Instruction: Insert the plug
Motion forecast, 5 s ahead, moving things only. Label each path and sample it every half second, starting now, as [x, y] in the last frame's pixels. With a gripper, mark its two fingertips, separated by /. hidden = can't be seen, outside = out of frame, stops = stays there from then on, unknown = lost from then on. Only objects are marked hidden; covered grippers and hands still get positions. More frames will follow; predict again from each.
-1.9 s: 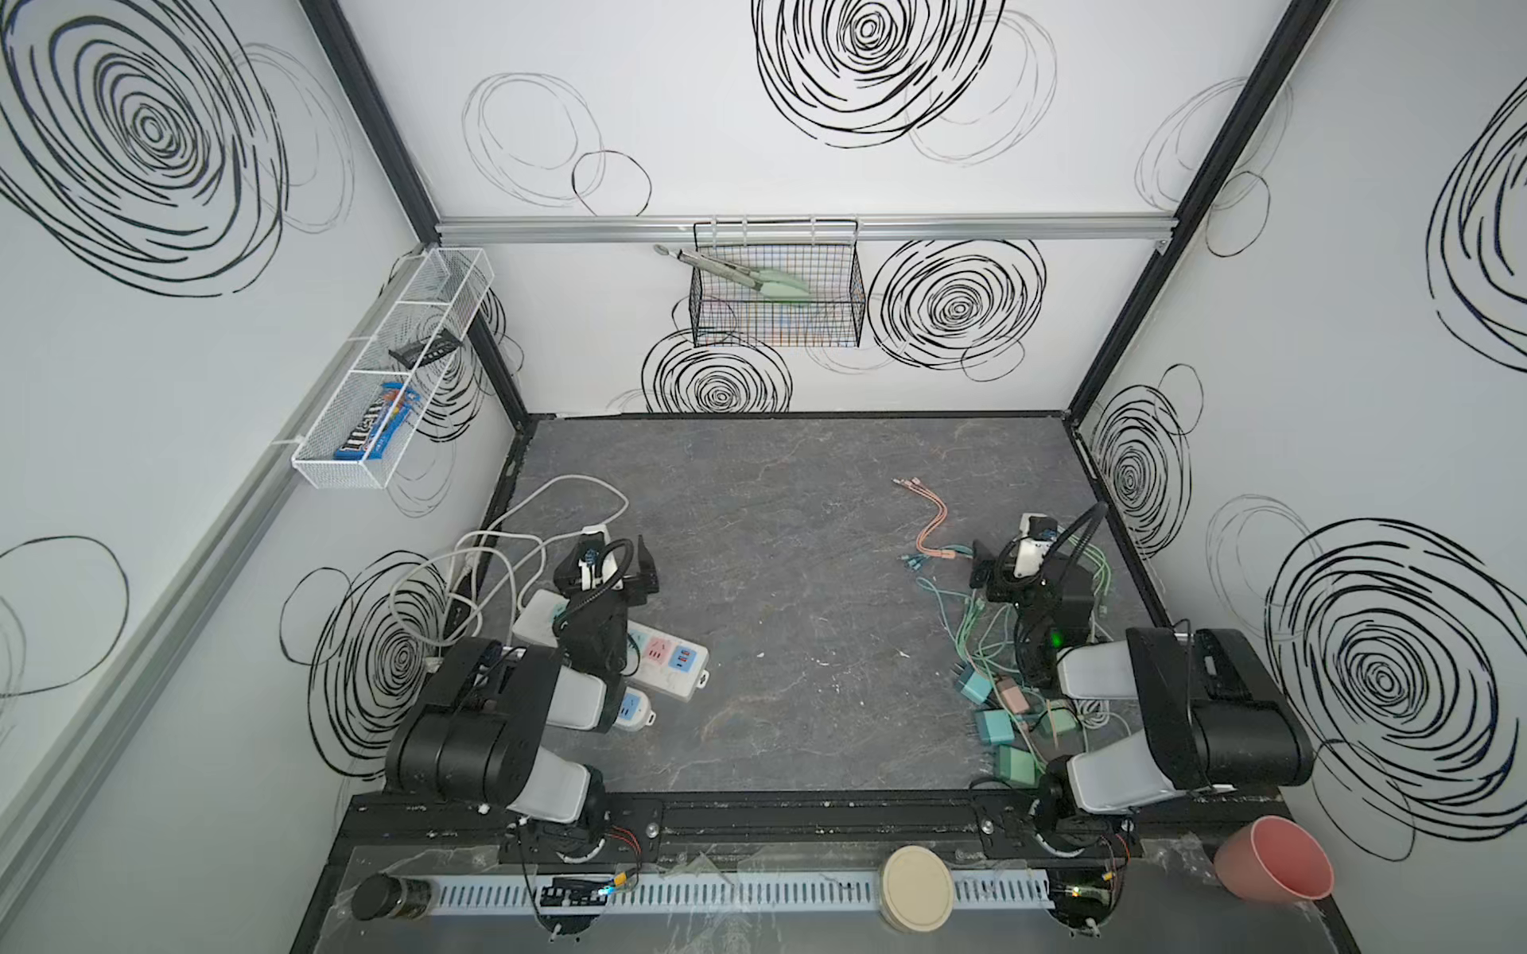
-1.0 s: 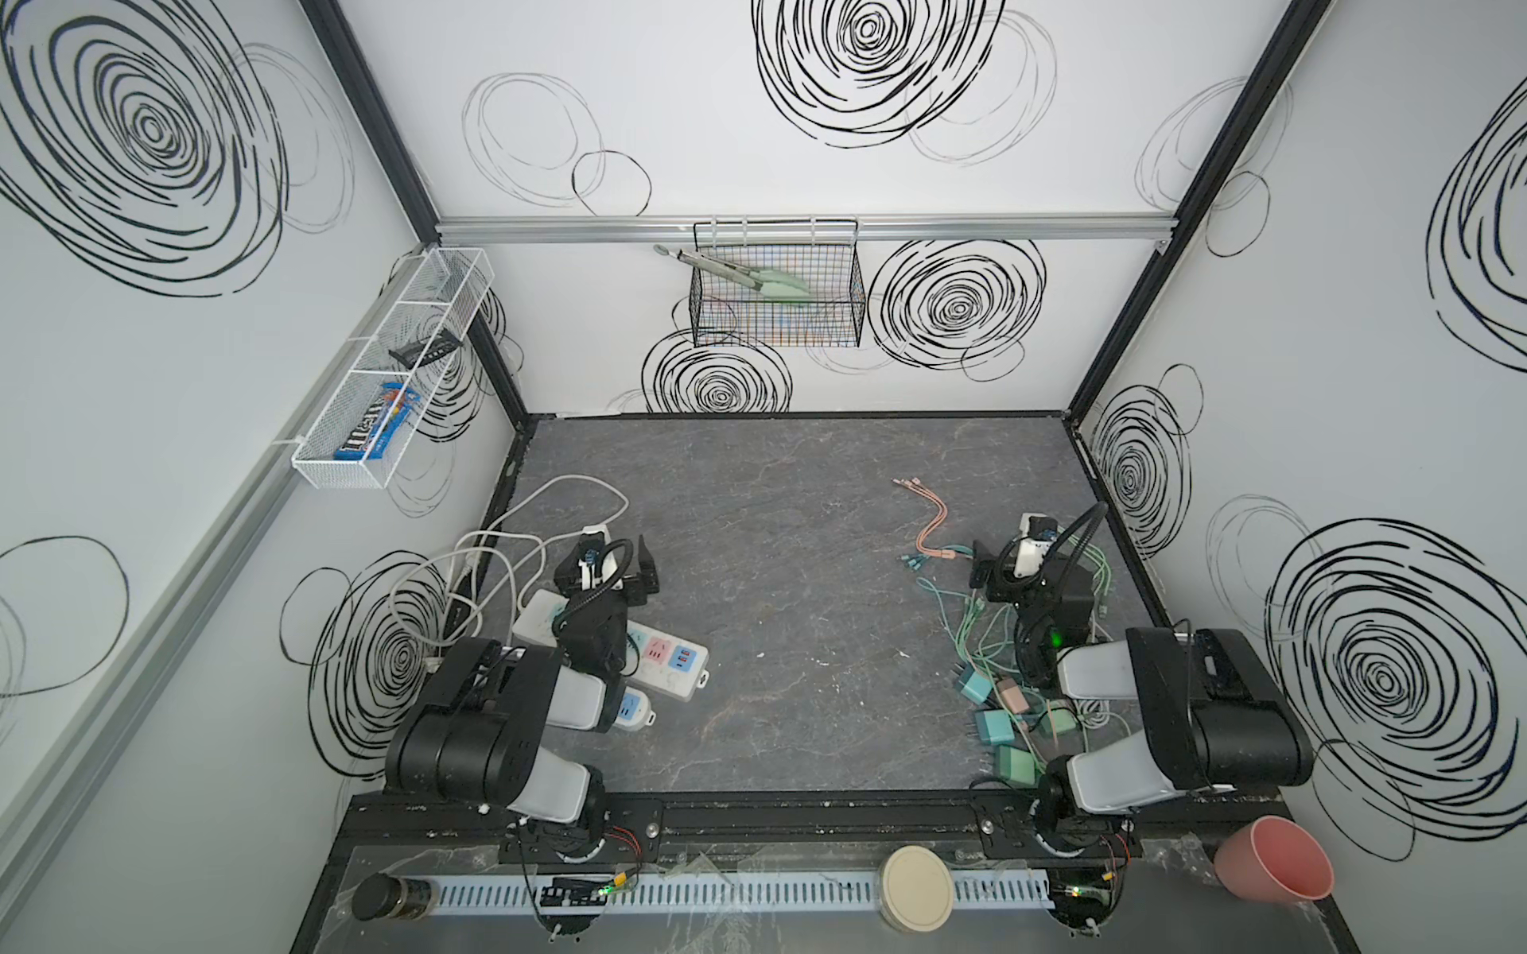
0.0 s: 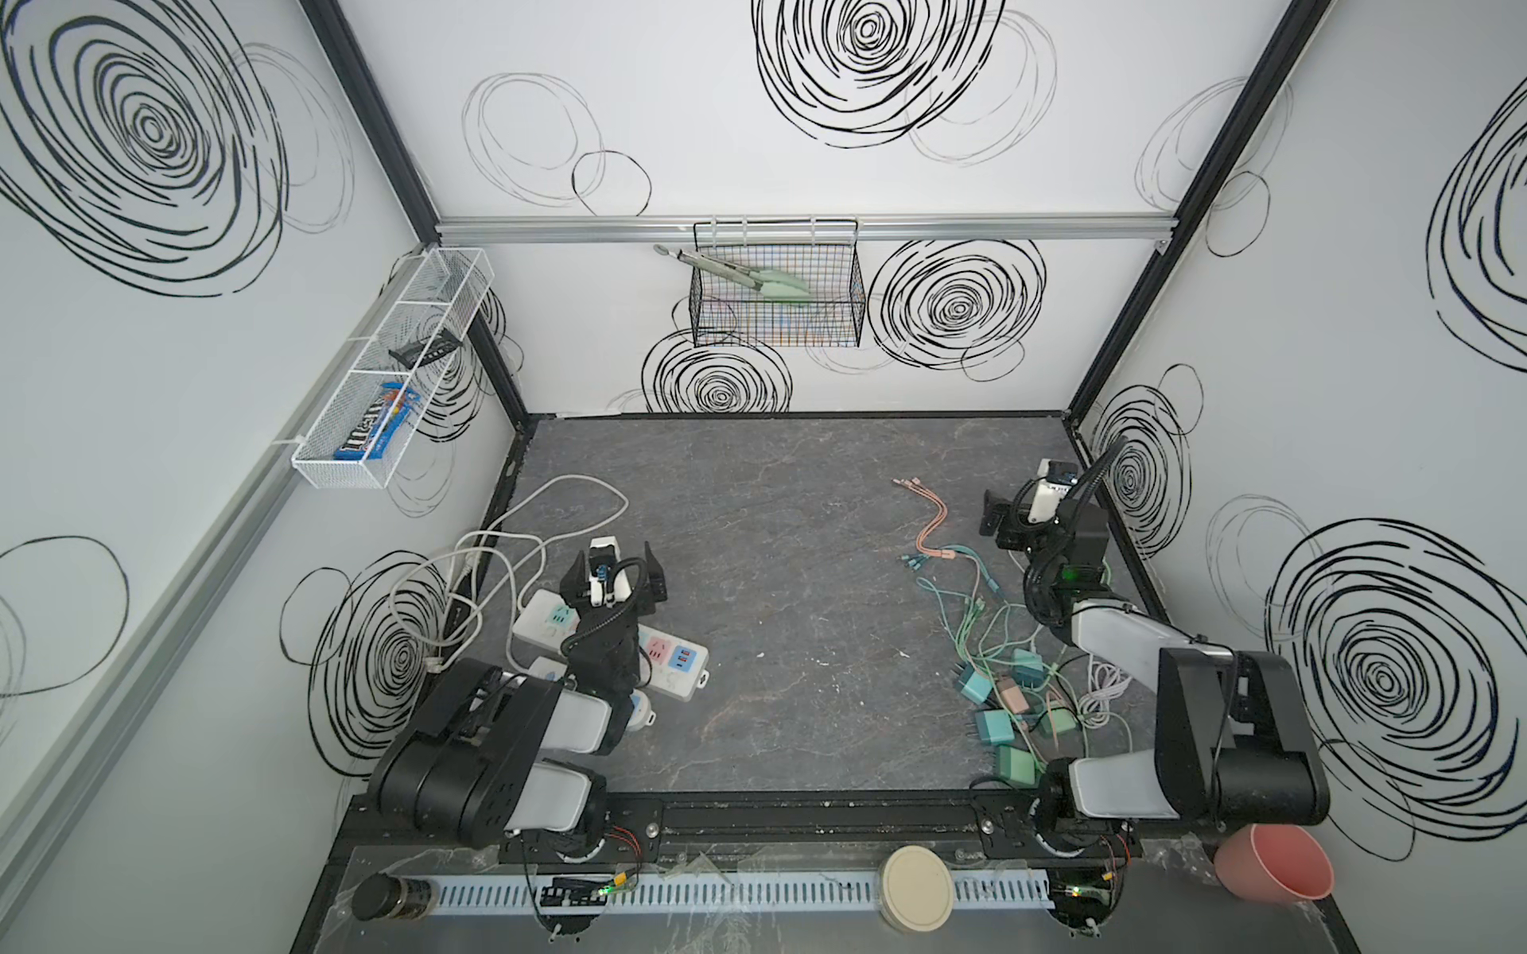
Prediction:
long white power strip with coloured sockets: [611, 644] [611, 644] [611, 644] [611, 644] [611, 644] [611, 644] [613, 618] [687, 568] stops
robot's left gripper: [582, 553]/[643, 545] [614, 496]/[670, 473] [670, 617]/[724, 598] [679, 669]/[732, 642] [673, 669]/[723, 635] [665, 708]/[717, 673] [671, 676]/[710, 652] [747, 623]/[795, 610] [655, 538]/[707, 514] [575, 534]/[615, 500] [595, 541]/[628, 507]
robot's right gripper: [988, 493]/[1041, 500] [954, 520]/[993, 536] [926, 546]/[964, 560] [916, 542]/[956, 553] [911, 550]/[953, 559] [903, 550]/[946, 557] [903, 553]/[947, 559] [903, 557]/[949, 561] [898, 546]/[943, 549] [866, 555]/[908, 551] [865, 561]/[907, 557]

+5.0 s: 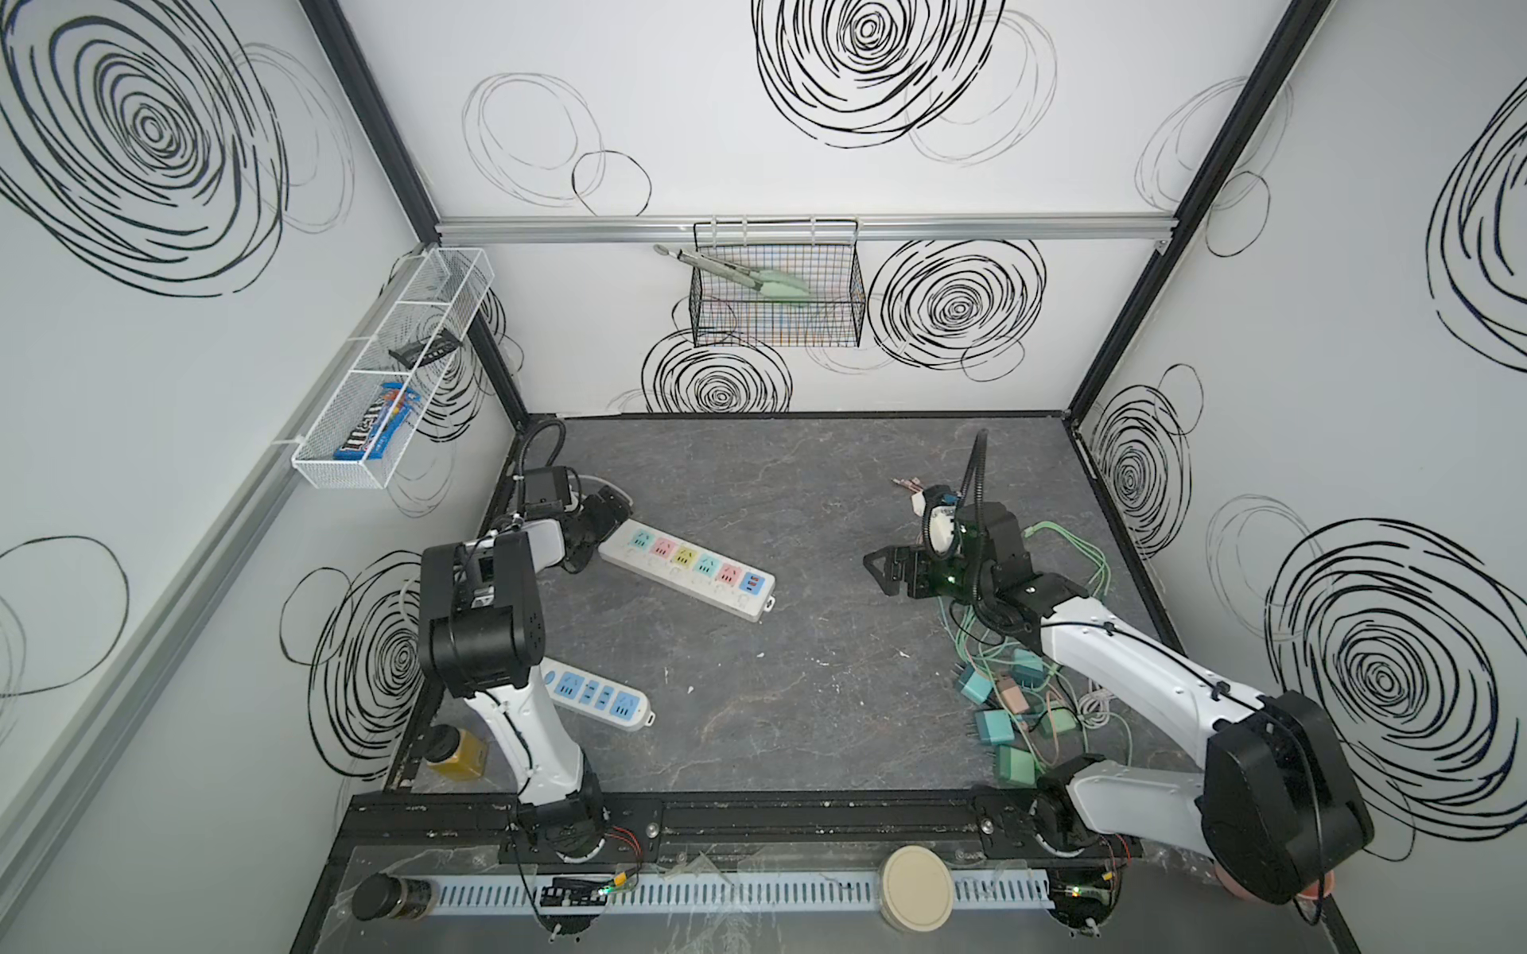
long white power strip with coloured sockets: [687, 568] [729, 571] [775, 575] [797, 577] [796, 571] [794, 546] stops
robot's left gripper: [595, 541]/[628, 507] [631, 540]/[667, 510] [684, 577]/[729, 554] [691, 598]/[738, 578] [692, 591]/[739, 573] [707, 551]/[754, 537] [694, 549]/[743, 536] [712, 568]/[765, 562] [714, 566]/[766, 560] [717, 571]/[769, 565] [761, 573]/[812, 577]
robot's right gripper: [865, 561]/[907, 557] [864, 563]/[907, 559] [867, 561]/[905, 566] [875, 563]/[908, 576] [852, 564]/[885, 579] [848, 536]/[882, 552] [865, 538]/[902, 552] [919, 557]/[964, 568] [961, 576]/[996, 587] [976, 560]/[977, 560] [939, 446]/[940, 446]

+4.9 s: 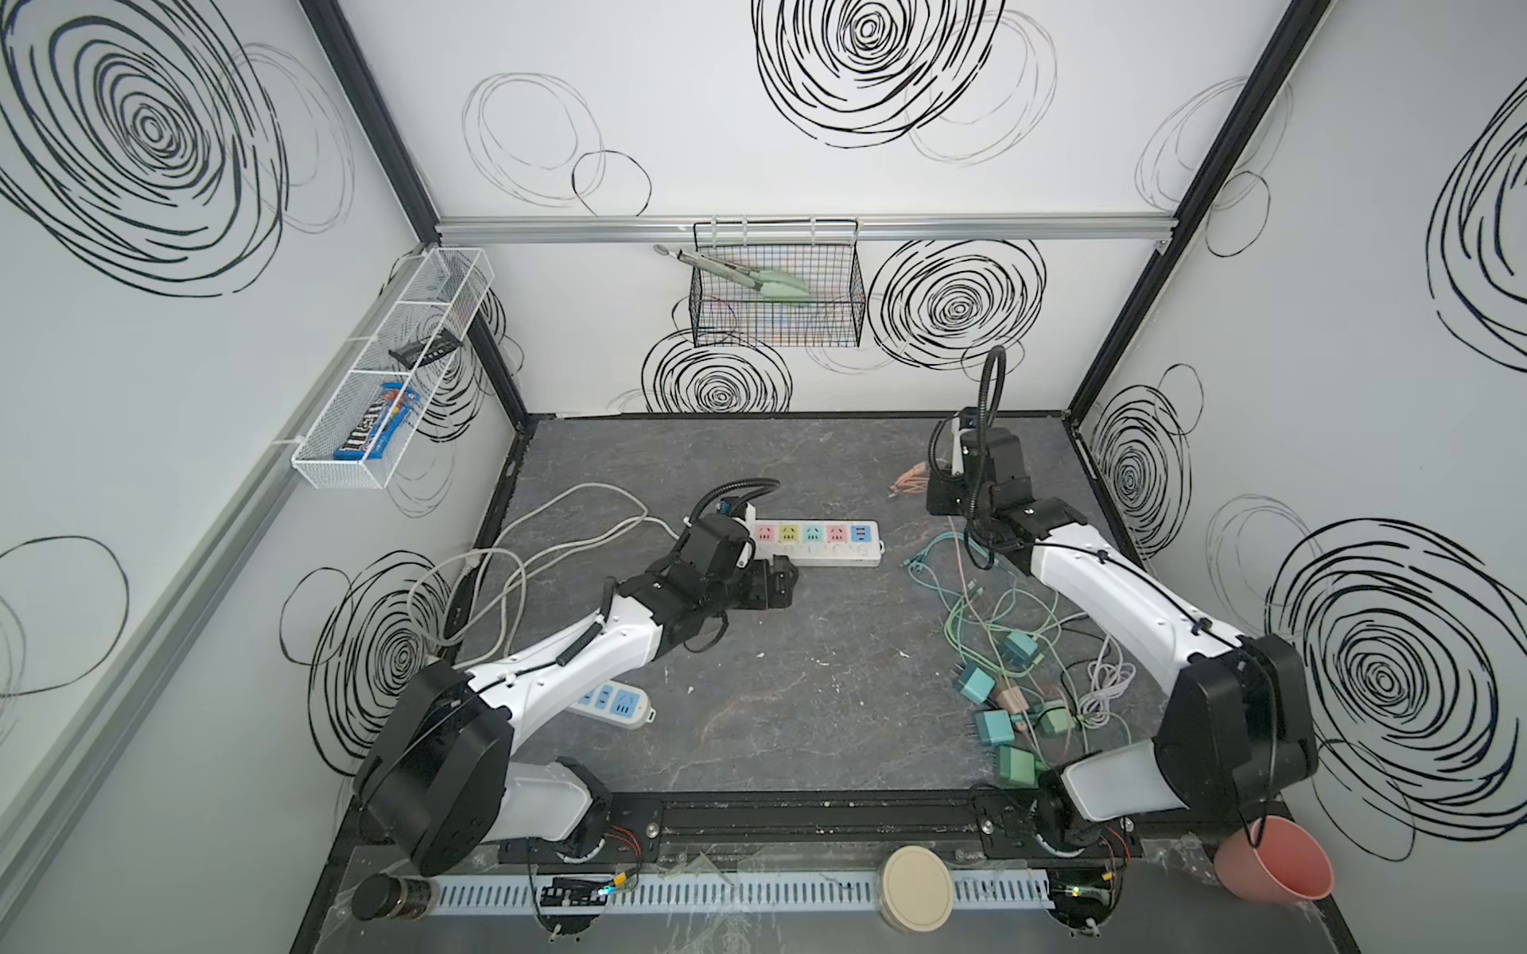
pink charger plug with cable: [1012, 699] [1008, 696] [1002, 688] [996, 681] [997, 682] [997, 682] [997, 682] [997, 682] [997, 682] [988, 676] [981, 669]
robot's left gripper: [745, 573]/[796, 573] [823, 580]/[870, 596] [929, 562]/[970, 589] [949, 555]/[950, 555] [842, 592]/[859, 596] [777, 595]/[812, 602] [847, 621]/[894, 638] [853, 628]/[894, 644] [862, 638]/[871, 642] [828, 537]/[828, 537] [823, 482]/[823, 482]
robot's right gripper: [943, 475]/[944, 475] [937, 372]/[938, 372] [929, 320]/[930, 320] [988, 398]/[989, 398] [970, 467]/[971, 467] [884, 538]/[900, 541] [916, 550]/[960, 564] [942, 548]/[985, 562] [947, 547]/[992, 560] [917, 549]/[955, 548] [865, 595]/[895, 576]

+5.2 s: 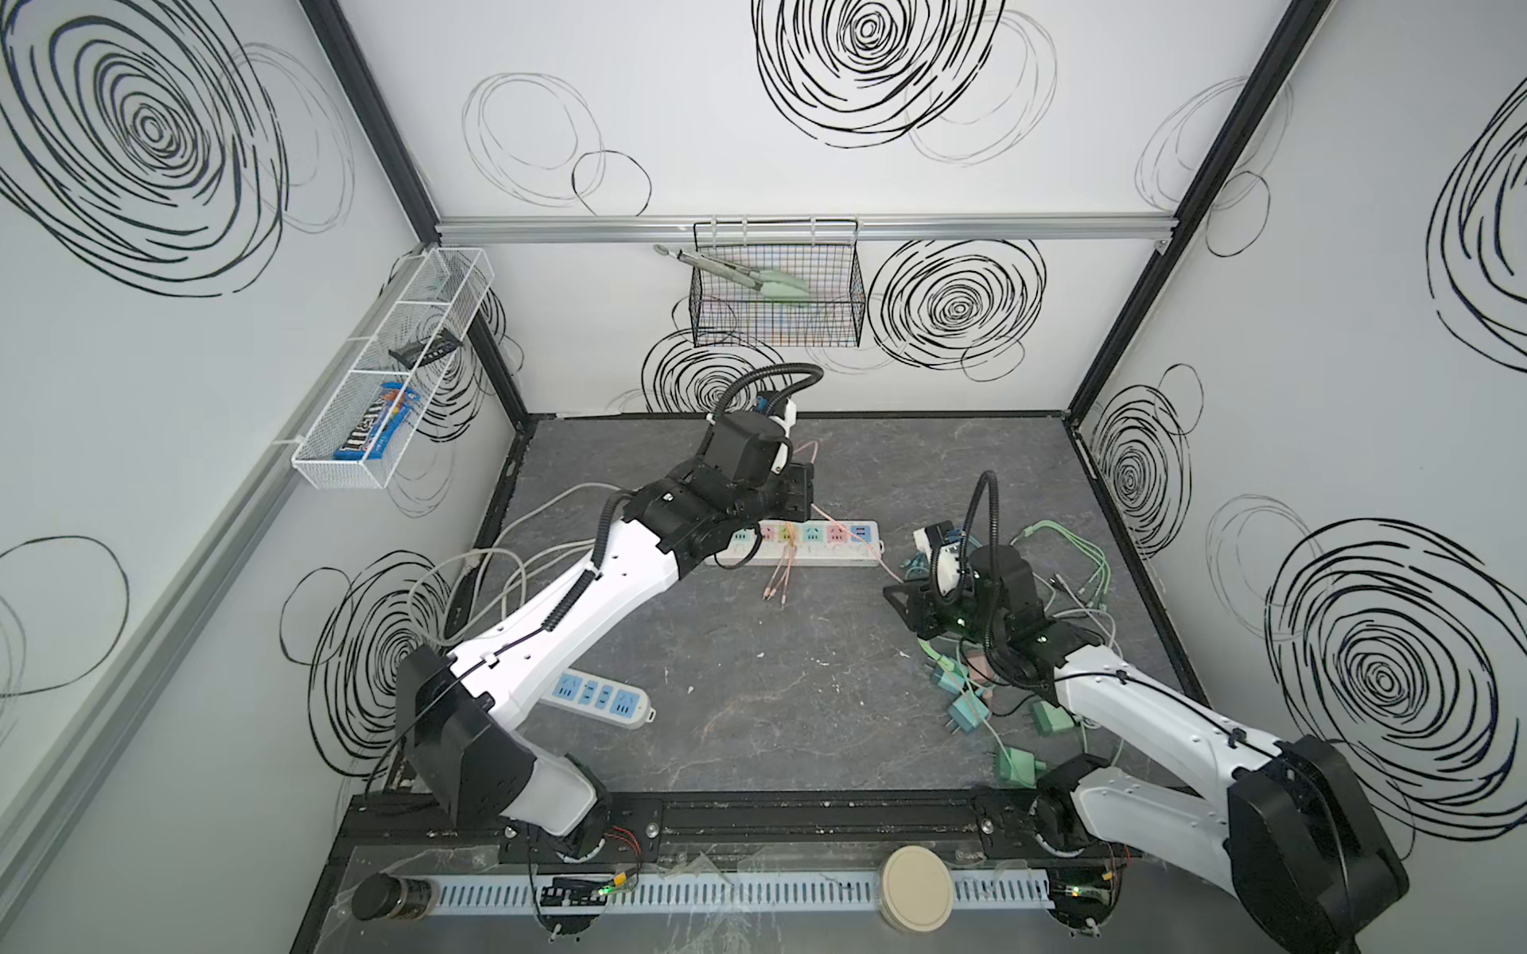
pink charger plug with cable: [981, 668] [930, 603] [910, 584] [823, 631] [760, 653] [776, 643] [778, 642] hidden hidden hidden hidden
teal charger plug: [950, 675] [942, 655] stops
teal charger plug: [966, 711] [939, 686] [926, 675] stops
robot's left gripper: [805, 476]/[805, 476] [816, 477]/[816, 477] [815, 446]/[815, 446] [703, 413]/[703, 413] [749, 513]/[752, 513] [739, 552]/[793, 564] [766, 637]/[816, 653] [797, 664]/[843, 701] [803, 645]/[841, 686] [810, 654]/[840, 691] [823, 678]/[839, 700]
robot's right gripper: [883, 592]/[898, 587] [926, 475]/[927, 474] [920, 443]/[921, 442] [793, 517]/[794, 516] [834, 563]/[835, 563] [855, 531]/[855, 531] [855, 531]/[856, 531] [853, 534]/[871, 535] [887, 529]/[928, 533] [903, 521]/[943, 527] [903, 523]/[943, 529]

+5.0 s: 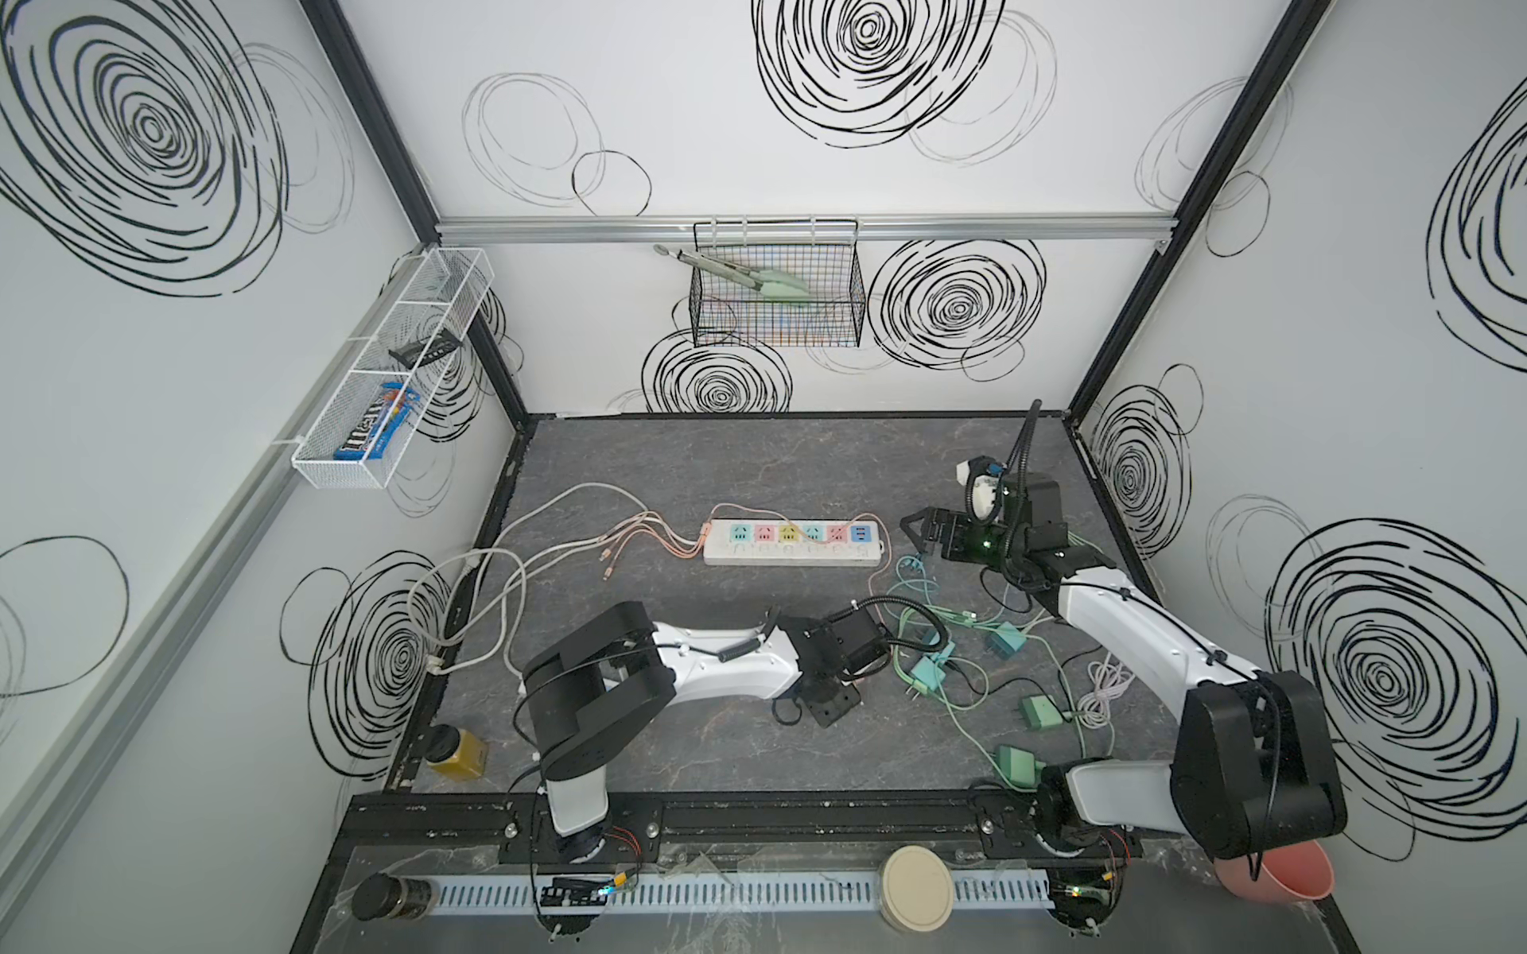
long white power strip with coloured sockets: [792, 541] [792, 541] [792, 541] [792, 541] [792, 541] [792, 541] [792, 541] [793, 554] [794, 594] [790, 616] [790, 618]
robot's left gripper: [823, 678]/[839, 700] [811, 636]/[831, 654] [825, 581]/[843, 601] [839, 566]/[854, 591] [844, 562]/[858, 587] [843, 561]/[857, 586] [765, 440]/[804, 459] [765, 503]/[785, 508] [782, 548]/[802, 556] [758, 536]/[791, 548] [696, 551]/[735, 559]
robot's right gripper: [903, 523]/[943, 529] [899, 552]/[936, 557] [865, 587]/[891, 584] [858, 581]/[873, 576] [852, 580]/[863, 576] [851, 575]/[859, 572] [872, 540]/[882, 537] [872, 543]/[881, 540] [868, 547]/[878, 543] [860, 558]/[870, 552] [859, 558]/[869, 552]

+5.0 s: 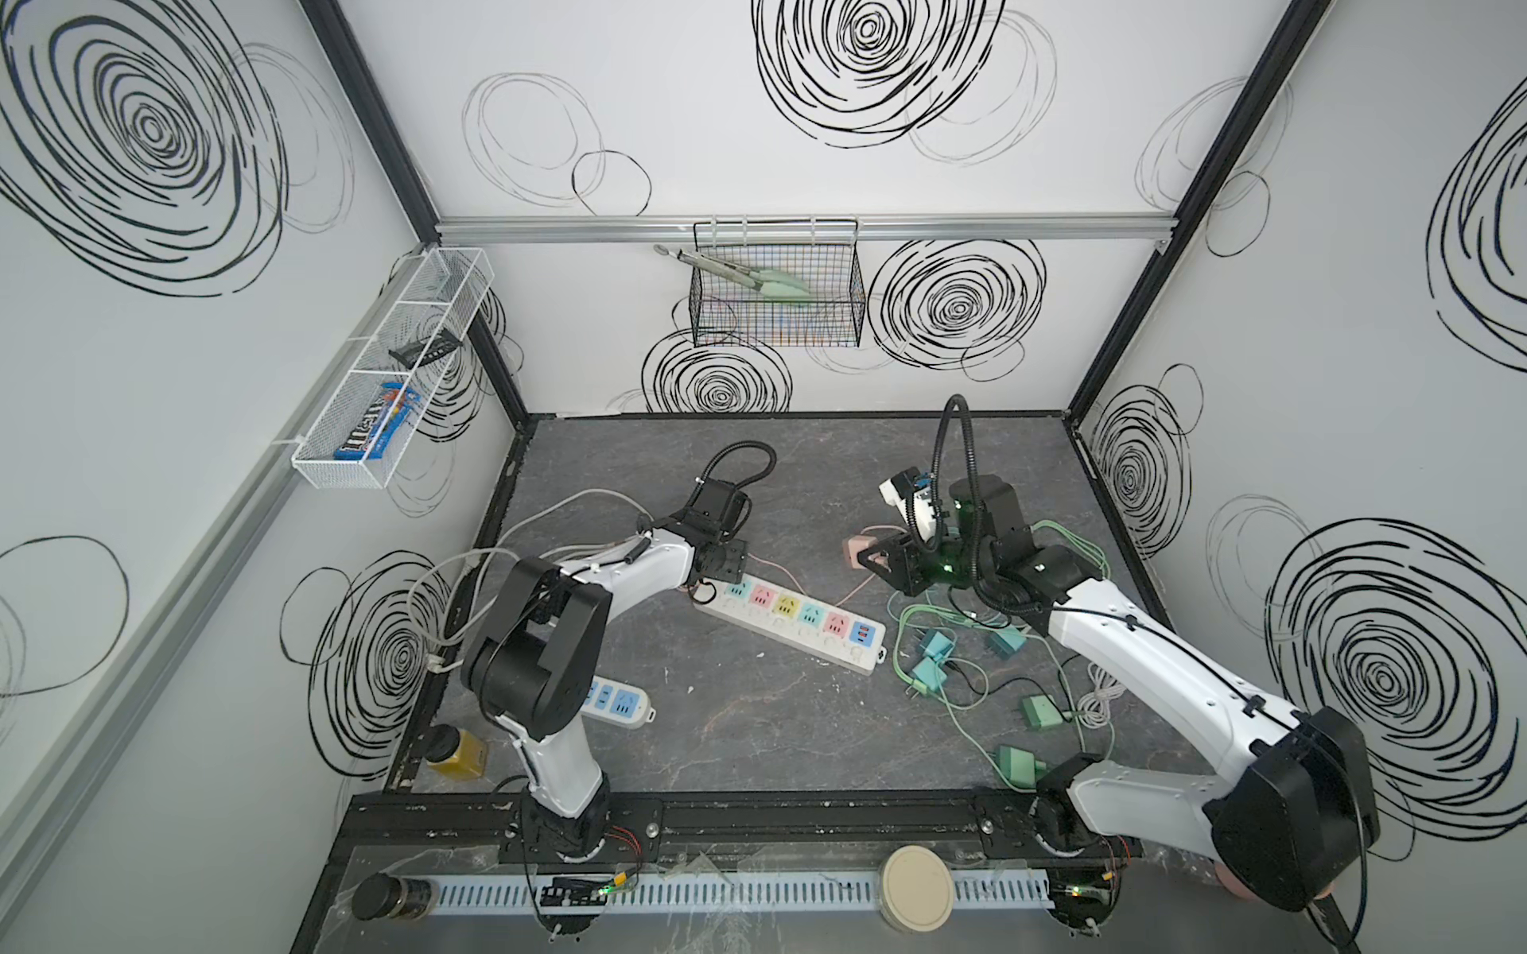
pink charger plug with cable: [859, 551] [823, 559] [744, 553] hidden hidden hidden hidden hidden hidden hidden hidden
robot's left gripper: [696, 552]/[733, 560] [694, 480]/[697, 480] [547, 404]/[550, 402] [546, 421]/[549, 420] [552, 422]/[555, 421] stops
robot's right gripper: [859, 558]/[869, 552] [820, 566]/[829, 558] [735, 566]/[742, 555] [724, 582]/[730, 570] [729, 581]/[735, 568] stops

